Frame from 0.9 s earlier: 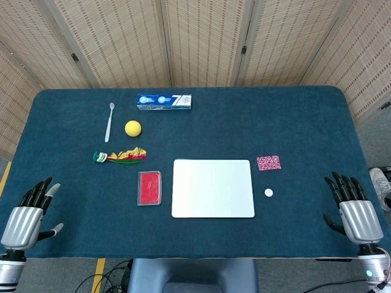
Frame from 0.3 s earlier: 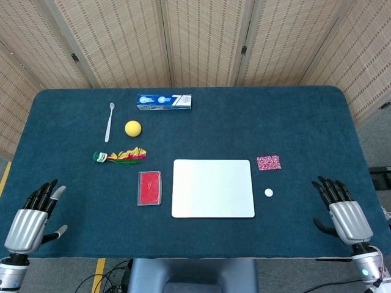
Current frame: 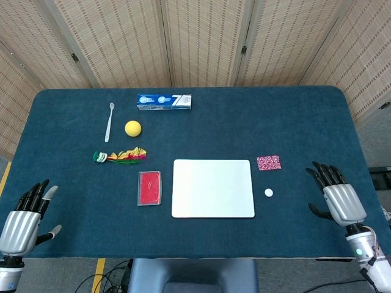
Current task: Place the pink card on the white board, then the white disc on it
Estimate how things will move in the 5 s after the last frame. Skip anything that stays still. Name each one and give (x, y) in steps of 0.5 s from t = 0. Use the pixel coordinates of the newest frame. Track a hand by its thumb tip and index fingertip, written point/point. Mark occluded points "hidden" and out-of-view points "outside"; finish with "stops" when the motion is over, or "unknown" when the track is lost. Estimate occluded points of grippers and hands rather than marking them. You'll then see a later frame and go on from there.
pink patterned card: (269, 163) (269, 163) (269, 163) (269, 163) (269, 163) (269, 163) (267, 164) (260, 167) (241, 174) (231, 177) (231, 178)
left robot hand: (60, 226)/(57, 187) (55, 224)/(49, 184) (55, 223)/(48, 183) (56, 224)/(50, 184) (54, 224)/(48, 183) (56, 225)/(50, 184) (55, 225)/(50, 183) (56, 225)/(51, 184) (56, 227)/(49, 185) (51, 227)/(43, 185) (51, 227)/(43, 185)
right robot hand: (309, 204)/(307, 169) (300, 177)/(296, 154) (286, 170)/(282, 150) (283, 174)/(277, 153) (276, 173)/(272, 153) (272, 172)/(268, 153) (271, 171)/(267, 155) (264, 172)/(261, 160) (245, 179)/(241, 166) (241, 187)/(232, 166) (259, 191)/(249, 171)

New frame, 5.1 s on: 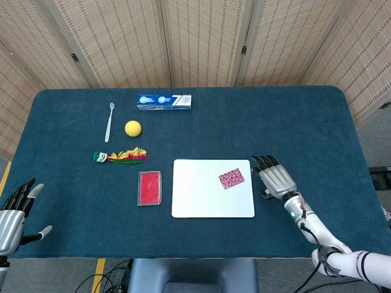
small white disc: (269, 192) (269, 192) (269, 192) (269, 192) (270, 193) (263, 188) (245, 179) (232, 177) stops
left robot hand: (51, 226)/(43, 185) (54, 226)/(47, 185) (53, 226)/(46, 185) (53, 226)/(46, 185) (53, 226)/(46, 184) (53, 225)/(46, 184) (51, 226)/(43, 184) (48, 226)/(39, 184) (49, 227)/(42, 185) (55, 230)/(50, 189) (62, 234)/(59, 193)
right robot hand: (262, 192)/(252, 172) (276, 197)/(269, 179) (271, 200)/(265, 184) (271, 198)/(265, 186) (271, 198)/(266, 188) (264, 193)/(260, 183) (246, 184)/(242, 174) (235, 183)/(227, 166) (258, 191)/(248, 161) (302, 211)/(297, 177) (321, 229)/(320, 195)

